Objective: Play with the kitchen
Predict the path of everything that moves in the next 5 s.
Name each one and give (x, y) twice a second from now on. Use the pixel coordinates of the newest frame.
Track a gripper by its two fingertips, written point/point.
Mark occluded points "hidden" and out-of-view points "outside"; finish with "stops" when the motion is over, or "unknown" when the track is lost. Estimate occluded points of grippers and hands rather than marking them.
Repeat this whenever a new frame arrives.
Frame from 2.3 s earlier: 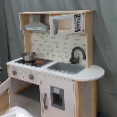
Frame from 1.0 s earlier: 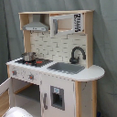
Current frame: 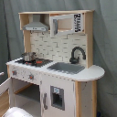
gripper: outside/(2, 71) (3, 64)/(8, 72) (8, 66)/(13, 74) (10, 69)/(16, 77) (14, 73)/(21, 81) (18, 72)/(24, 79) (20, 71)/(27, 77) (21, 69)/(28, 76) (21, 68)/(29, 74) (21, 68)/(29, 74) (19, 69)/(27, 75)

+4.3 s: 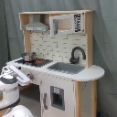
gripper: (21, 68)/(29, 74) (20, 68)/(28, 74) (20, 69)/(28, 76) (22, 70)/(30, 77) (23, 70)/(30, 79) (26, 72)/(32, 81) (29, 72)/(34, 81) (31, 75)/(33, 79) (32, 77)/(32, 77) stops

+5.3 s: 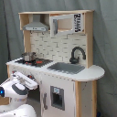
gripper: (32, 77)/(32, 77) (32, 77)/(32, 77) (32, 77)/(32, 77) (30, 77)/(34, 77) (25, 73)/(33, 76) (20, 70)/(28, 73) (14, 67)/(22, 70) (15, 56)/(23, 61) (17, 47)/(25, 53) (16, 39)/(24, 46) (13, 33)/(21, 41)

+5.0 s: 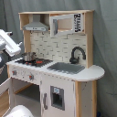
gripper: (13, 33)/(21, 41) (14, 30)/(22, 39) (15, 27)/(23, 36) (16, 24)/(23, 34) (17, 21)/(24, 33) (18, 19)/(25, 31) (19, 18)/(25, 31) (20, 19)/(26, 32) (20, 20)/(26, 34) (21, 21)/(27, 36) (22, 23)/(27, 38)

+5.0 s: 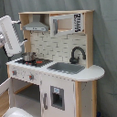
gripper: (22, 23)/(27, 38) (22, 24)/(27, 39) (24, 26)/(29, 42) (30, 27)/(34, 43) (39, 25)/(42, 41) (48, 24)/(50, 40) (53, 23)/(55, 39) (55, 30)/(55, 30) (55, 27)/(55, 27) (56, 24)/(56, 24) (58, 22)/(58, 22)

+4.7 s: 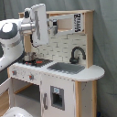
gripper: (57, 23)/(57, 23) (58, 21)/(58, 21) (59, 21)/(59, 21) (64, 24)/(64, 24) (68, 30)/(68, 30) (69, 33)/(69, 33) (65, 31)/(65, 31) (61, 29)/(61, 29) (57, 26)/(57, 26) (56, 24)/(56, 24) (56, 24)/(56, 24)

